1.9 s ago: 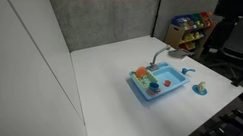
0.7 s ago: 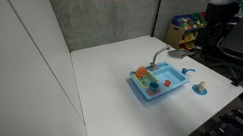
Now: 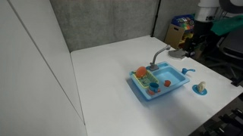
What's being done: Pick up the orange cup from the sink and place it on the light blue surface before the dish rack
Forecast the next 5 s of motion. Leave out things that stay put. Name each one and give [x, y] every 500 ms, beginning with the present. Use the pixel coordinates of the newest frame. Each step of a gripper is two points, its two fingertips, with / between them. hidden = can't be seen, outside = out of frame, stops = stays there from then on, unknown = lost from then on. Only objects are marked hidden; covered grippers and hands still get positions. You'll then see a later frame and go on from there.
gripper: [202, 51]/[188, 56] [194, 63]/[180, 67] [186, 68]/[173, 71] [185, 68]/[173, 71] [183, 72]/[171, 75] [179, 75]/[168, 78] [175, 74]/[165, 77] [173, 78]/[163, 81] [175, 79]/[165, 82] [175, 81]/[166, 84] [172, 82]/[167, 84]

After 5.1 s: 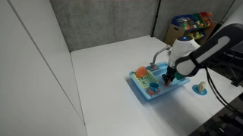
small orange cup: [167, 82] [169, 77] [172, 77] [175, 77] [176, 78] [173, 78] [170, 78] [169, 79] [168, 81] [166, 83] [164, 83]
gripper: [171, 81]/[166, 83] [173, 75]/[168, 77] [176, 73]/[172, 76] [179, 74]/[175, 78] [181, 75]/[178, 78] [181, 75]/[177, 78] [172, 74]/[170, 78] [172, 77]/[170, 81] [171, 79]/[169, 83] [169, 80]/[167, 85] [167, 80]/[166, 85]

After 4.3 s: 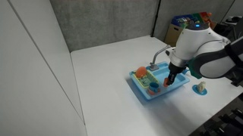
small orange cup: [167, 82] [165, 83] [163, 83] stops
gripper: [170, 80]/[168, 84] [168, 80]/[167, 85] [166, 80]/[165, 85] [164, 81]/[163, 85] [164, 79]/[162, 86] [165, 76]/[162, 85] [172, 71]/[167, 80] [185, 67]/[178, 76] [200, 64]/[189, 70] [215, 56]/[202, 61] [224, 43]/[209, 47]

